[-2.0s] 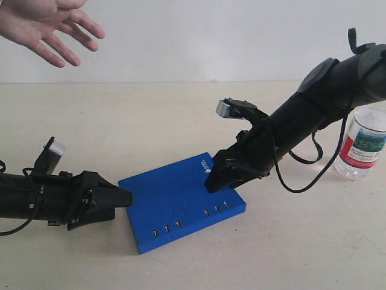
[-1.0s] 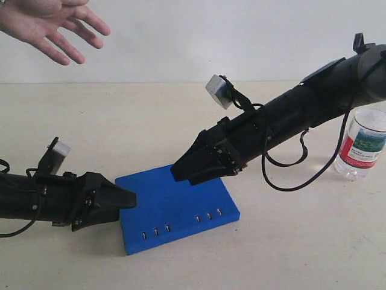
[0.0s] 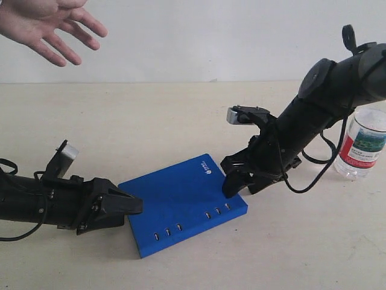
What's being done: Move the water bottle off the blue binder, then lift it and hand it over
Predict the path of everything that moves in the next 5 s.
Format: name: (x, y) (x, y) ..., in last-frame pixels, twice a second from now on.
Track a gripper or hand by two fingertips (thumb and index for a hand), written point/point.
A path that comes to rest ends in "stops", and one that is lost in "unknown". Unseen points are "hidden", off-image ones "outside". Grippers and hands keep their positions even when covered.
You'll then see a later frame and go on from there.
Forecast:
blue binder: (180, 202) (168, 197) (169, 193) (174, 188) (177, 174) (179, 155) (179, 148) (182, 149) (195, 159) (196, 152) (192, 147)
human hand: (85, 1)/(105, 33) (84, 1)/(104, 33) (90, 5)/(106, 37) (96, 14)/(107, 43) (103, 25)/(111, 49) (113, 24)/(119, 53) (117, 20)/(123, 52) (115, 10)/(122, 44) (109, 4)/(118, 41) (100, 0)/(118, 33) (100, 0)/(119, 25)
robot's left gripper: (128, 219)/(145, 207) (124, 219)/(142, 207) (132, 212)/(142, 205) (145, 207)/(146, 206) (149, 199)/(150, 198) (146, 144)/(147, 143) (146, 141)/(147, 141) (146, 141)/(147, 140) (171, 156)/(172, 155) (172, 139)/(173, 137) (171, 135)/(172, 133)
robot's right gripper: (223, 197)/(247, 193) (200, 212)/(216, 212) (193, 192)/(193, 192) (184, 184)/(198, 186) (211, 160)/(225, 168) (226, 151)/(241, 164) (235, 168)/(252, 179) (245, 250)/(259, 226) (228, 255)/(237, 208) (203, 255)/(222, 181) (215, 246)/(250, 194)

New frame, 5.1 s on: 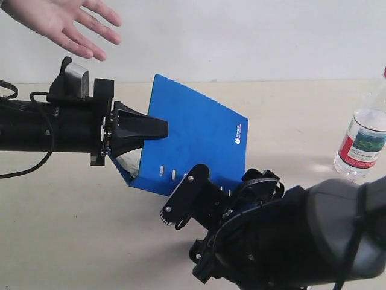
blue binder: (191, 146) (196, 124) (213, 141) (207, 135) (229, 135) (250, 136) (252, 140) (224, 148) (196, 156) (173, 156) (156, 144)
human hand: (100, 0)/(119, 23) (90, 0)/(110, 23) (84, 0)/(107, 25) (83, 0)/(106, 22) (76, 0)/(96, 15) (68, 0)/(87, 7) (70, 6)/(83, 13) (88, 21)/(88, 39) (106, 36)/(93, 65) (116, 59)/(97, 90) (115, 96)/(99, 114)
robot's left gripper: (171, 135)/(172, 133) (182, 124)/(183, 121) (192, 132)/(193, 129) (187, 123)/(189, 120) (185, 108)/(187, 105) (189, 109)/(193, 99) (125, 78)/(144, 70) (39, 109)/(41, 109) outside outside outside
robot's right gripper: (213, 245)/(249, 193) (205, 200)/(243, 167) (208, 170)/(235, 138) (203, 161)/(226, 139) (210, 140)/(233, 122) (225, 146)/(250, 127) (266, 154)/(279, 145) (191, 191)/(199, 178) (188, 171)/(192, 156) (184, 177)/(187, 161) (168, 145)/(172, 129)

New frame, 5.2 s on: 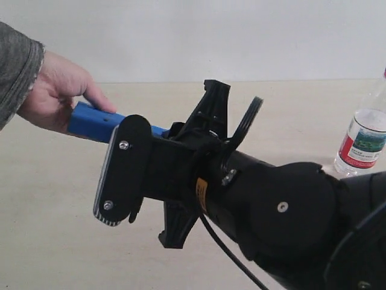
blue binder: (150, 139) (149, 119) (151, 101) (149, 78) (152, 71) (154, 70) (155, 69) (155, 67) (155, 64) (155, 60) (151, 52)
human hand: (115, 111)/(100, 124) (118, 87)/(105, 102) (117, 67)/(115, 89) (99, 46)/(117, 80) (96, 32)/(117, 69) (98, 31)/(118, 68) (100, 29)/(119, 67) (105, 28)/(119, 67) (115, 26)/(115, 67) (124, 25)/(112, 67) (127, 18)/(114, 61)
robot's left gripper: outside outside outside outside outside (3, 209)/(5, 210) outside outside stops
robot's right gripper: (160, 155)/(164, 139) (162, 135)/(168, 120) (164, 133)/(177, 111) (194, 72)/(235, 29) outside outside outside outside outside outside outside

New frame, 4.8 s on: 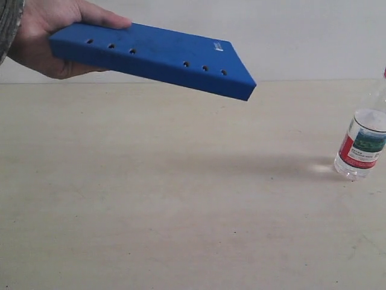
blue binder: (154, 58) (146, 42) (150, 42) (147, 48) (148, 51) (142, 72) (131, 81) (131, 81) (135, 80) (136, 77) (138, 76)
human hand: (130, 24)/(110, 68) (124, 10)/(119, 50) (127, 11)/(127, 51) (124, 16)/(122, 56) (124, 19)/(124, 59) (114, 39)/(110, 80) (103, 49)/(98, 89) (102, 49)/(97, 89) (106, 47)/(100, 87) (106, 44)/(101, 85) (108, 43)/(103, 83)

